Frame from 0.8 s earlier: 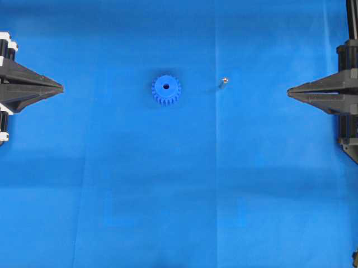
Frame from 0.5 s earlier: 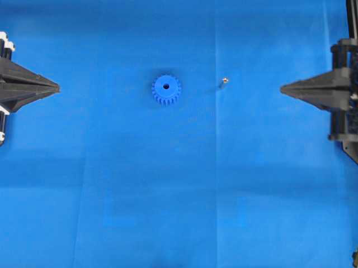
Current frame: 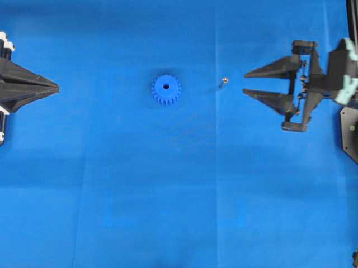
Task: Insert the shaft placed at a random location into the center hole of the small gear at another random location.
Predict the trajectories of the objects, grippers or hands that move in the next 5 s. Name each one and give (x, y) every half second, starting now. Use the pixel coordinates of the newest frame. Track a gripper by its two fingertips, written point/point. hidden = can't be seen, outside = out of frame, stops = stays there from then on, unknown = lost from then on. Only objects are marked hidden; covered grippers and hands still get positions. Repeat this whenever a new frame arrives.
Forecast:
small metal shaft: (224, 83) (224, 83) (224, 83) (224, 83) (225, 80) (223, 75) (202, 75) (166, 79) (166, 82) (166, 84) (166, 86)
robot's right gripper: (245, 94)/(248, 73) (227, 90)/(236, 64) (220, 91)/(230, 68) (224, 81)/(225, 79) (224, 78)/(225, 75) (227, 74)/(228, 71) (199, 74)/(200, 71) (161, 77)/(162, 74) (161, 80)/(162, 76) (162, 84)/(163, 81) (163, 87)/(164, 84)

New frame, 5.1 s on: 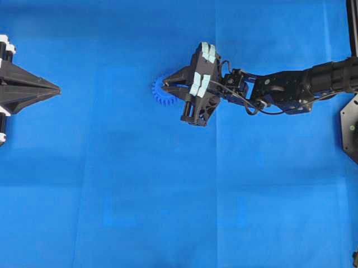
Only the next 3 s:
robot's right gripper: (163, 87)/(164, 84) (163, 87)/(164, 84) (159, 97)/(167, 71) (156, 91)/(165, 62) (159, 84)/(168, 53) (188, 92)/(196, 60) (229, 98)/(235, 65)

